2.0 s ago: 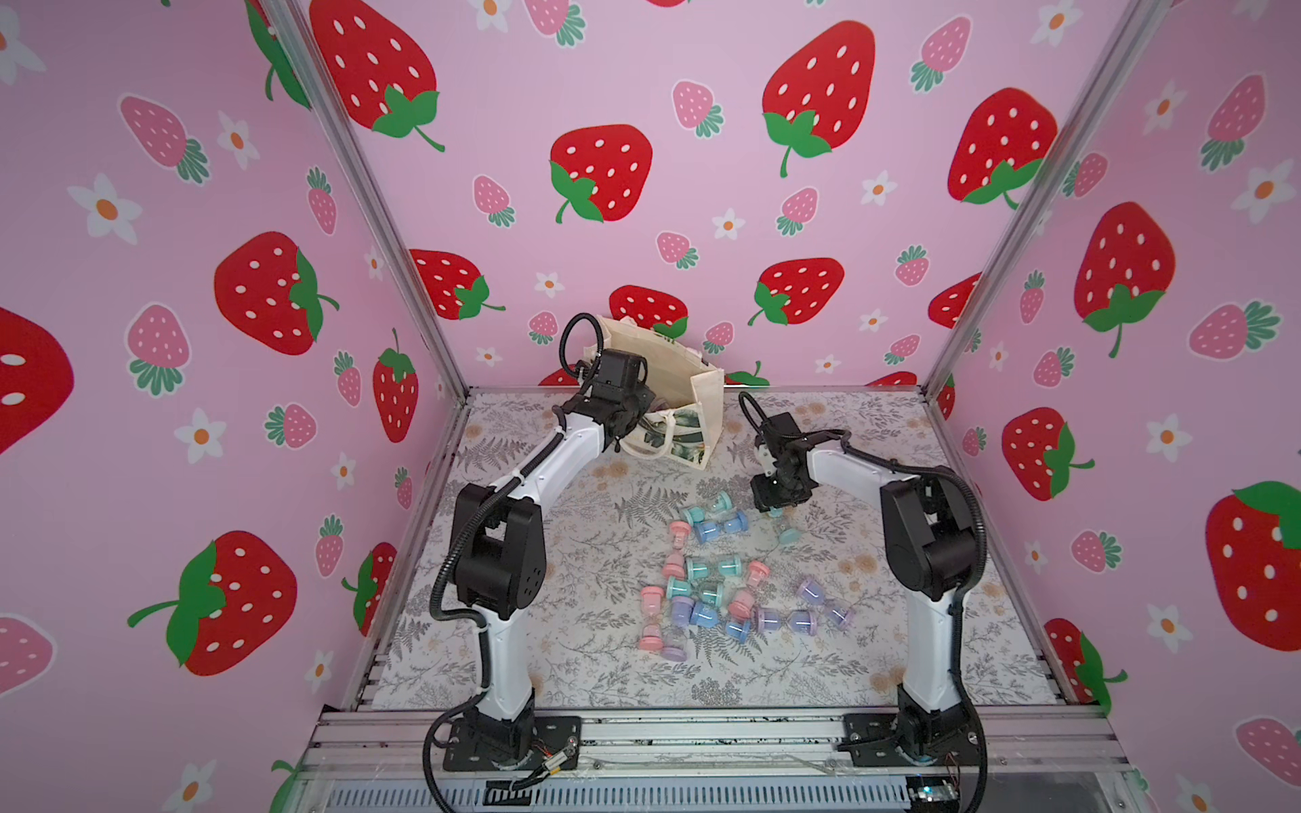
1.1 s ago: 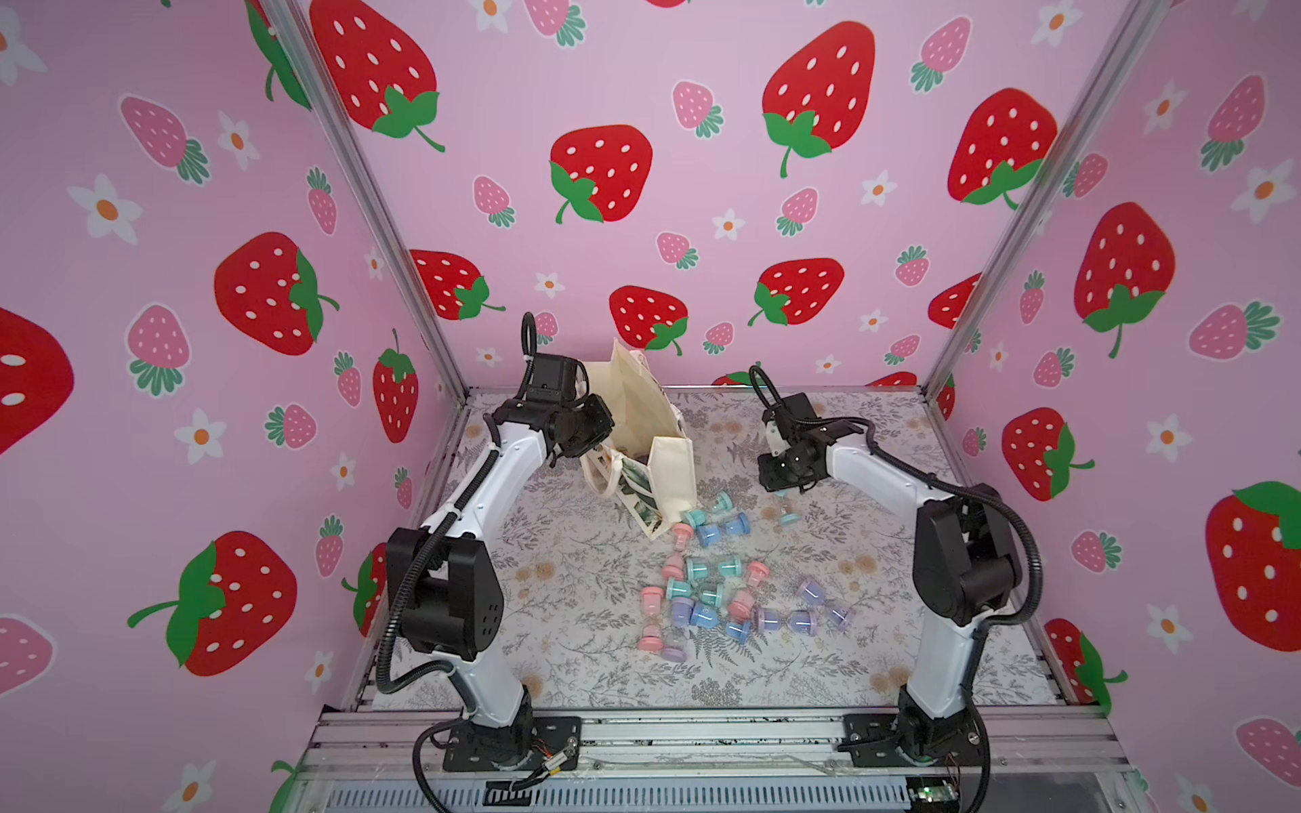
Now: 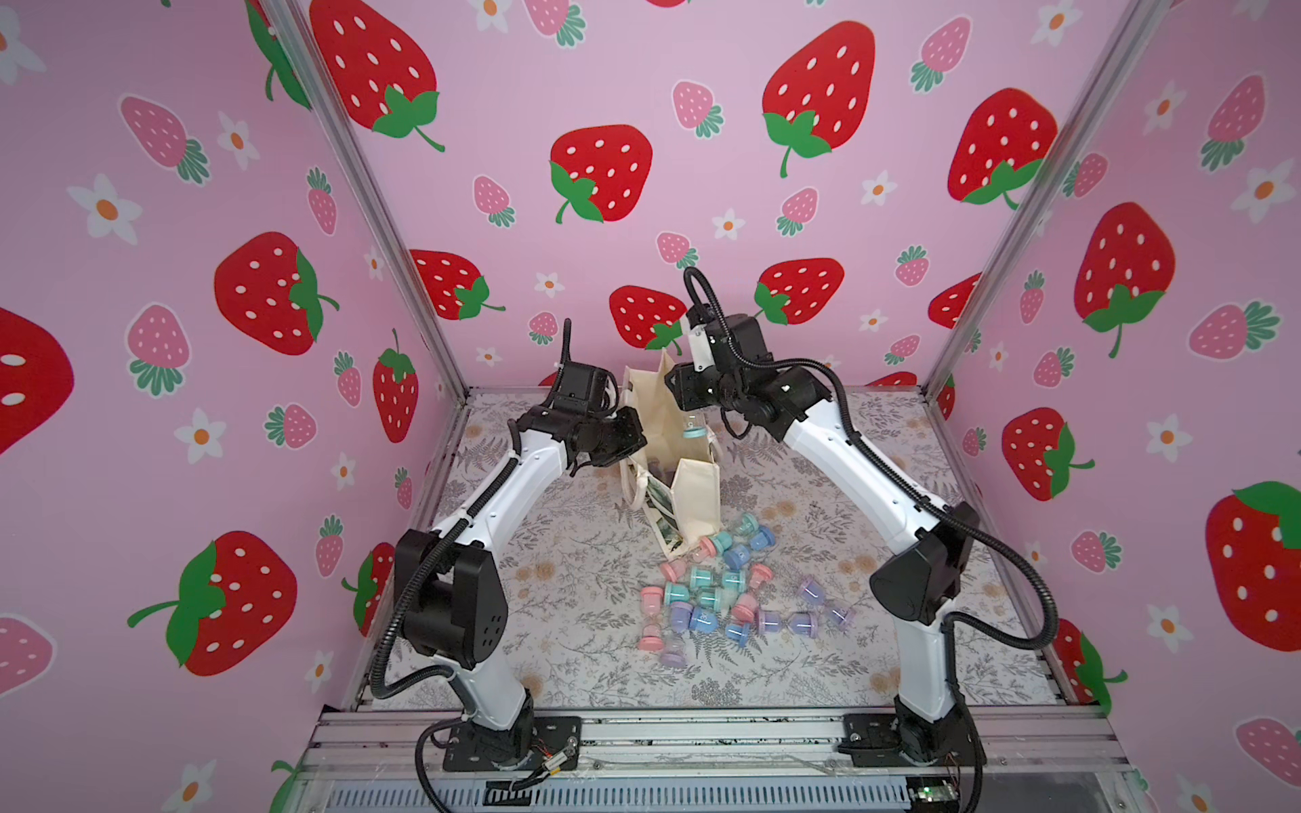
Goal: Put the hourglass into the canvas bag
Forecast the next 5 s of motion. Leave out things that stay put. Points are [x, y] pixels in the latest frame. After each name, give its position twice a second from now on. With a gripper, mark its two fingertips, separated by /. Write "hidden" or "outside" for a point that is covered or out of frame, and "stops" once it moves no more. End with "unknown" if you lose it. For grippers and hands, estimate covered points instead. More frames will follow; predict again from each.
robot's left gripper: [647, 442]/[648, 441] [648, 438]/[648, 438] [644, 437]/[645, 437] [640, 435]/[645, 432] [621, 432]/[641, 418] [590, 462]/[621, 447] [595, 566]/[633, 557] [612, 618]/[650, 611] [631, 613]/[663, 609] [637, 599]/[662, 595] [639, 595]/[661, 591]
robot's right gripper: [667, 378]/[686, 375] [650, 409]/[668, 404] [655, 446]/[672, 441] [652, 448]/[681, 440] [651, 405]/[688, 397] [682, 439]/[726, 424] [709, 531]/[751, 510] [701, 573]/[738, 551] stops

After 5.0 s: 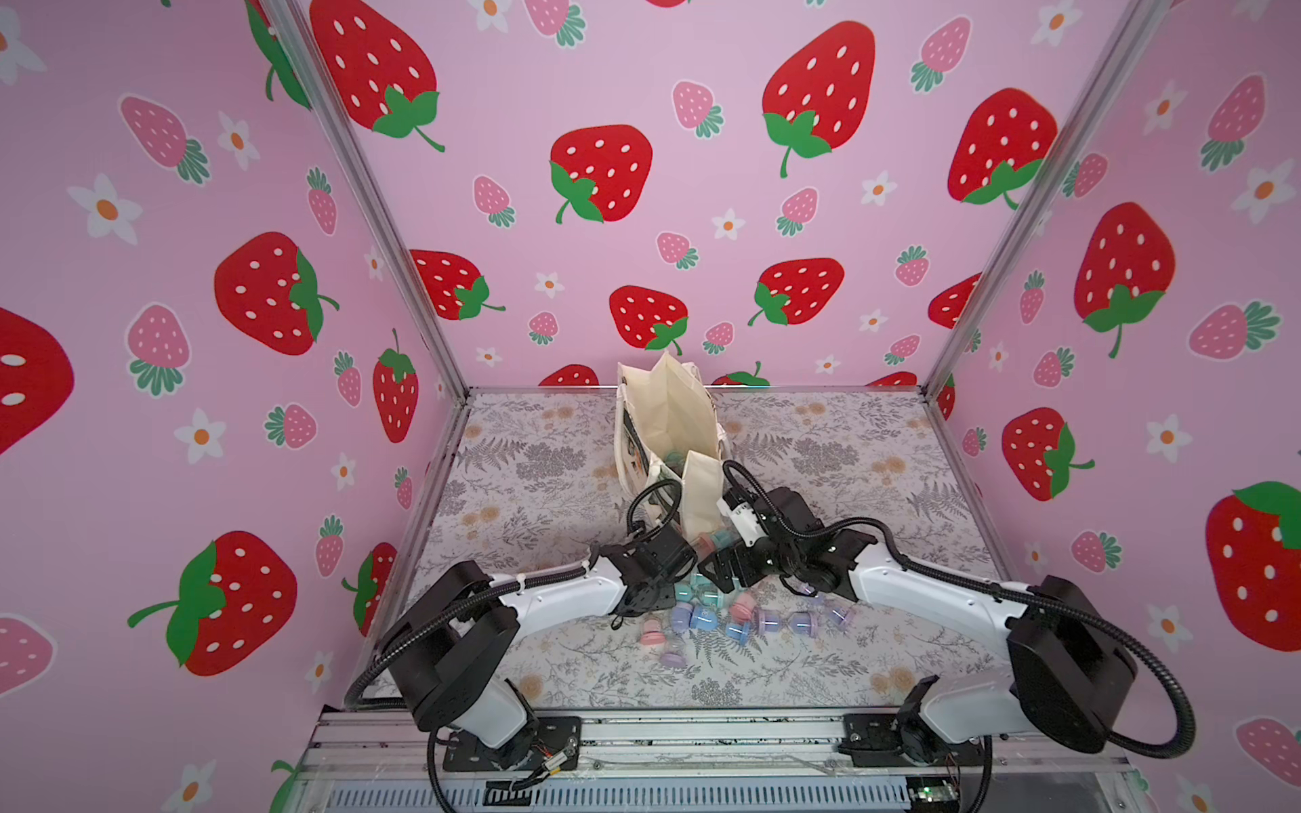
pink hourglass: [650, 614] [638, 604] [616, 563] [658, 451] [677, 417] [675, 437] hidden [672, 441] stops
robot's left gripper: [639, 595]/[661, 591] [621, 582]/[644, 577] [597, 532]/[622, 527] [642, 407]/[668, 403] [663, 385]/[687, 382] [668, 416]/[688, 414] [666, 432]/[686, 431] [664, 419]/[692, 417] [650, 393]/[686, 391] [646, 501]/[686, 506] [654, 581]/[692, 588]
robot's right gripper: [699, 569]/[736, 548] [703, 556]/[740, 536] [715, 532]/[754, 515] [742, 496]/[784, 487] [749, 488]/[790, 481] [746, 487]/[786, 482] [747, 484]/[788, 479] [747, 486]/[786, 481] [749, 497]/[790, 491] [738, 544]/[780, 530] [738, 584]/[778, 568]

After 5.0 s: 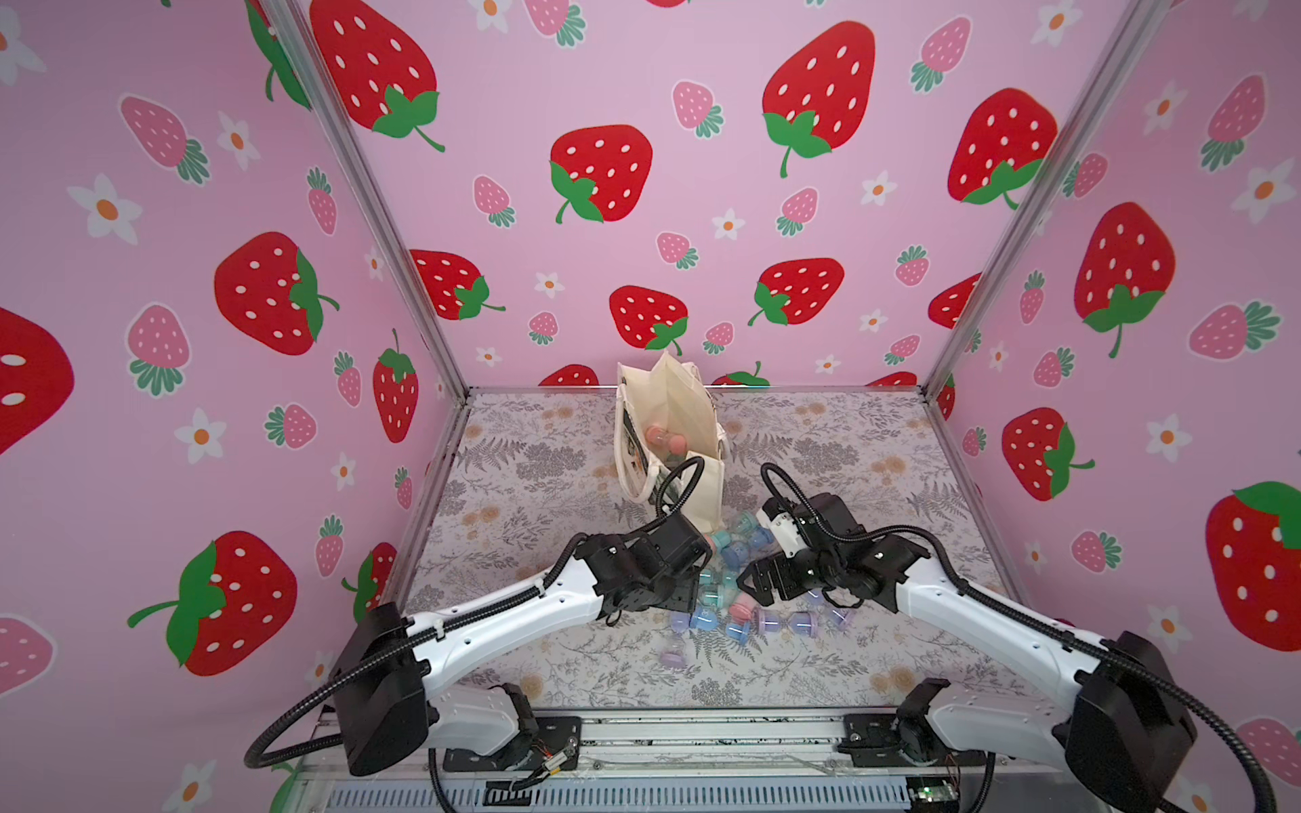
purple hourglass: [677, 636] [676, 637] [673, 638] [673, 636] [671, 632] [664, 620] [656, 595] [660, 525] [676, 443] [671, 421] hidden
robot's left gripper: [654, 581]/[692, 587] [659, 617]/[693, 624] [661, 625]/[691, 631] [666, 623]/[689, 627] [667, 620]/[687, 624] [661, 608]/[682, 611] [648, 576]/[669, 580] [649, 488]/[672, 490] [673, 408]/[696, 407] [660, 401]/[680, 398] [664, 414]/[682, 411]
robot's right gripper: [738, 584]/[778, 568] [734, 581]/[773, 565] [734, 582]/[773, 565] [734, 579]/[772, 563] [733, 578]/[771, 561] [733, 576]/[772, 559] [735, 552]/[774, 534] [746, 513]/[786, 498] [747, 487]/[788, 476] [733, 475]/[770, 464] [726, 472]/[761, 459]

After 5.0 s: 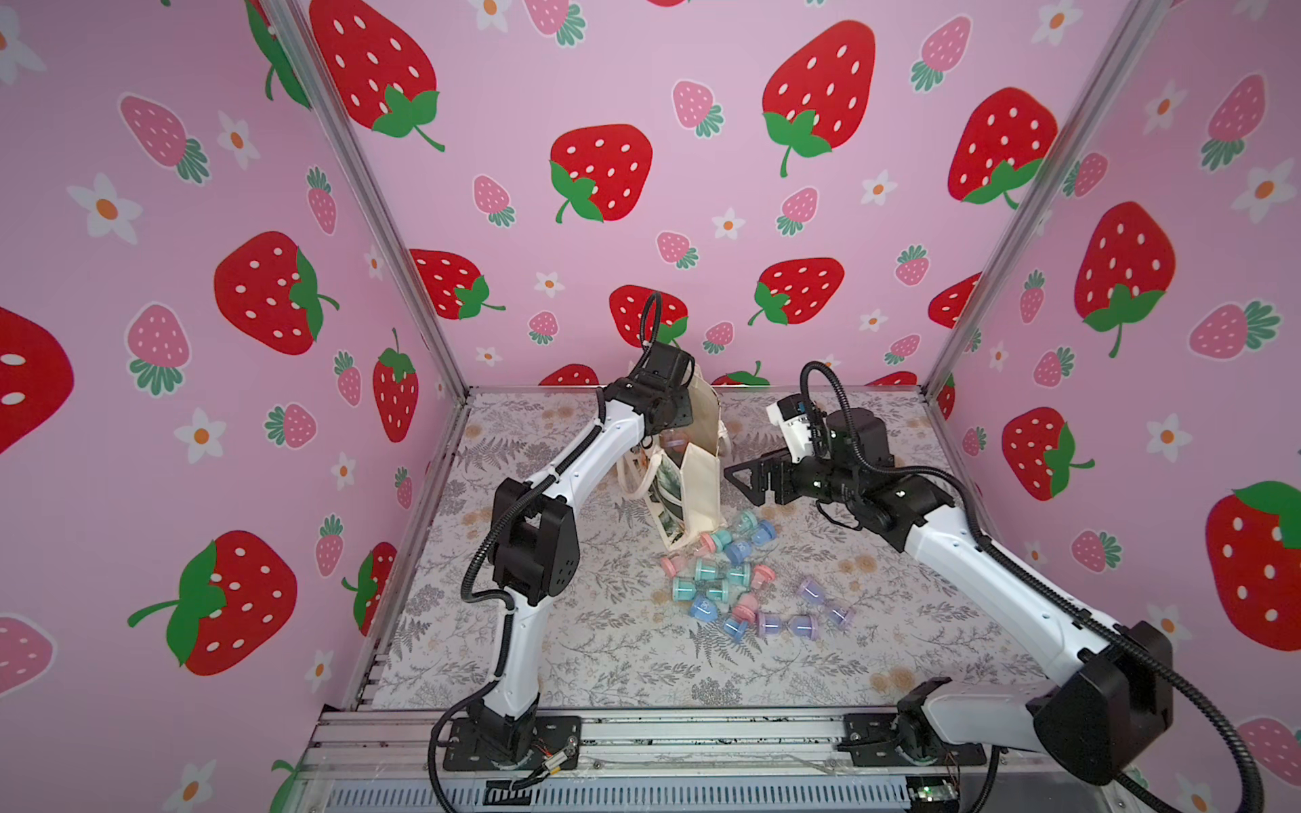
robot's left gripper: [664, 414]/[682, 411] [663, 414]/[683, 412] [660, 412]/[687, 409] [656, 382]/[697, 377] [631, 450]/[685, 454] [616, 532]/[667, 542] [609, 572]/[659, 581] [605, 577]/[654, 583] stops
robot's right gripper: [726, 472]/[762, 460] [725, 469]/[760, 456] [726, 468]/[761, 455] [732, 478]/[768, 466] [735, 514]/[776, 496] [720, 584]/[758, 552] [720, 632]/[751, 601] [718, 642]/[745, 615] [717, 648]/[742, 622] stops

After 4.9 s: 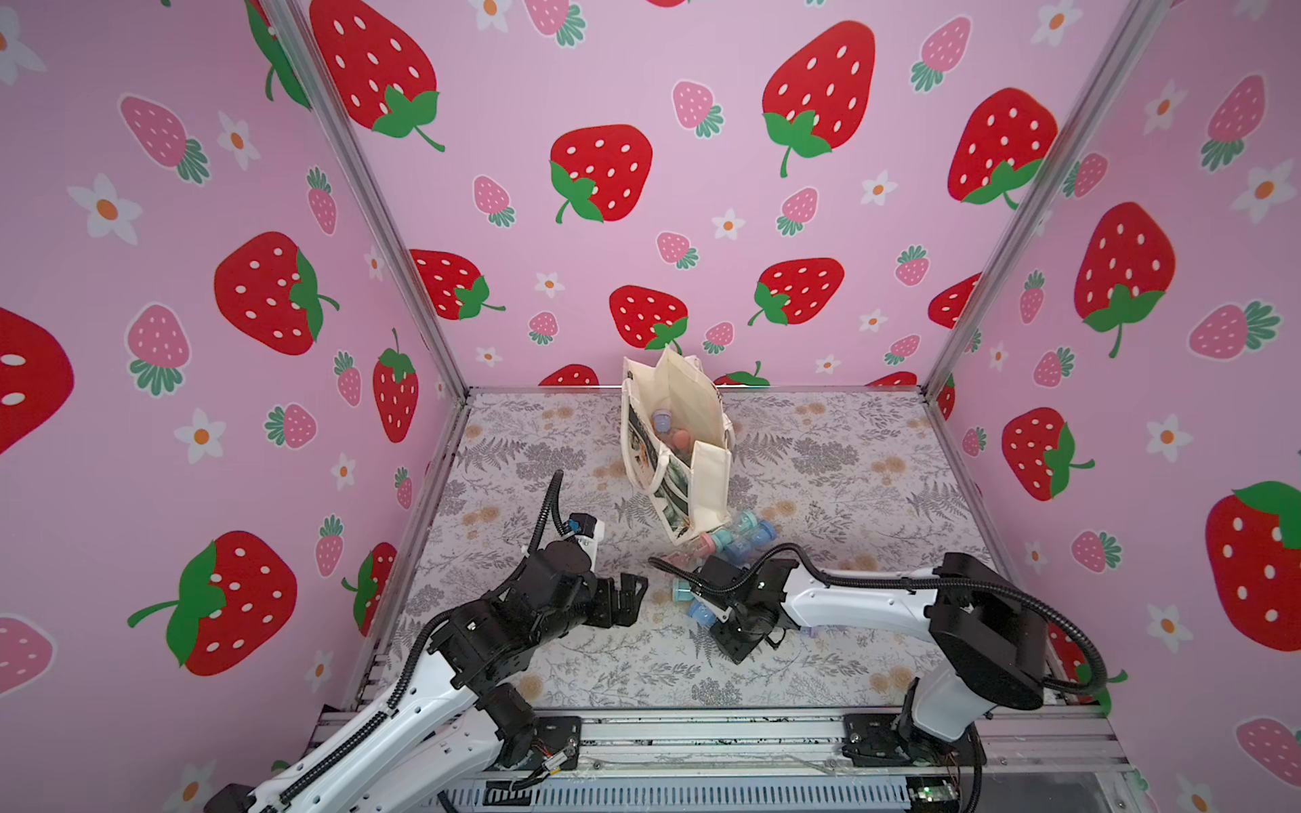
blue hourglass: [718, 624] [716, 620] [709, 581] [708, 497] [699, 431] [681, 414] [673, 417] hidden [683, 443] stops
robot's left gripper: [596, 578]/[646, 583] [595, 575]/[645, 582] [588, 556]/[640, 565] [588, 520]/[644, 529] [593, 489]/[650, 493] [595, 469]/[648, 466] [595, 474]/[647, 468] [598, 475]/[649, 470] [599, 476]/[649, 469] [612, 518]/[661, 517] [622, 564]/[671, 569]
robot's right gripper: [723, 649]/[740, 631] [720, 632]/[737, 615] [711, 582]/[730, 565] [715, 502]/[736, 491] [703, 430]/[726, 423] [678, 405]/[699, 398] [666, 418]/[685, 410] [661, 419]/[688, 405] [665, 392]/[703, 373] [719, 465]/[762, 443] [748, 580]/[786, 551]

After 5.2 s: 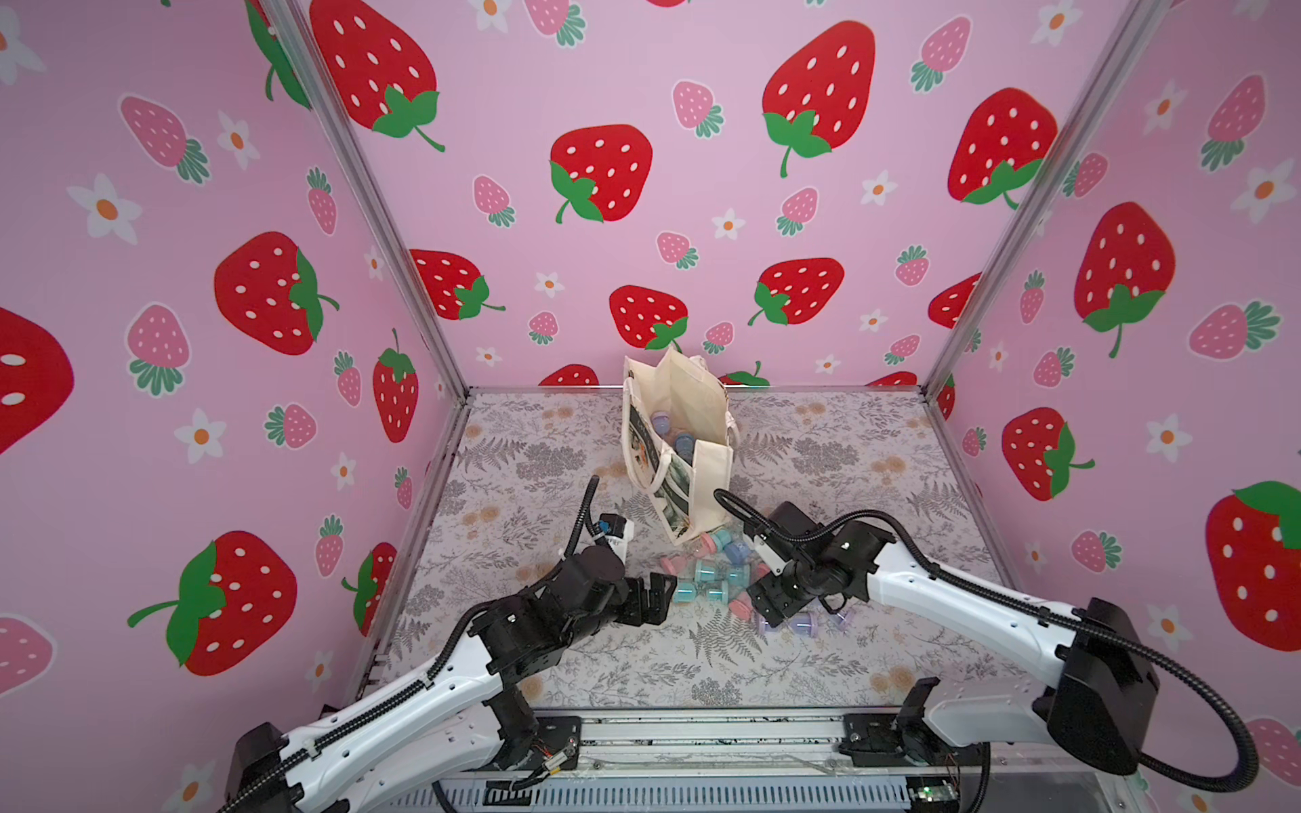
robot's left gripper: [625, 574]/[675, 581] [628, 577]/[677, 585] [628, 579]/[678, 587] [629, 580]/[679, 588] [626, 577]/[677, 584] [625, 576]/[676, 583] [624, 575]/[675, 583] [617, 553]/[670, 562] [602, 503]/[658, 510] [595, 484]/[649, 484] [600, 472]/[652, 469]
robot's right gripper: [757, 606]/[795, 578] [766, 631]/[807, 603] [763, 651]/[802, 625] [762, 662]/[798, 638] [754, 648]/[782, 628] [758, 644]/[779, 629] [761, 636]/[778, 624] [748, 580]/[768, 568] [716, 469]/[738, 458] [683, 395]/[703, 387] [659, 399]/[678, 392]

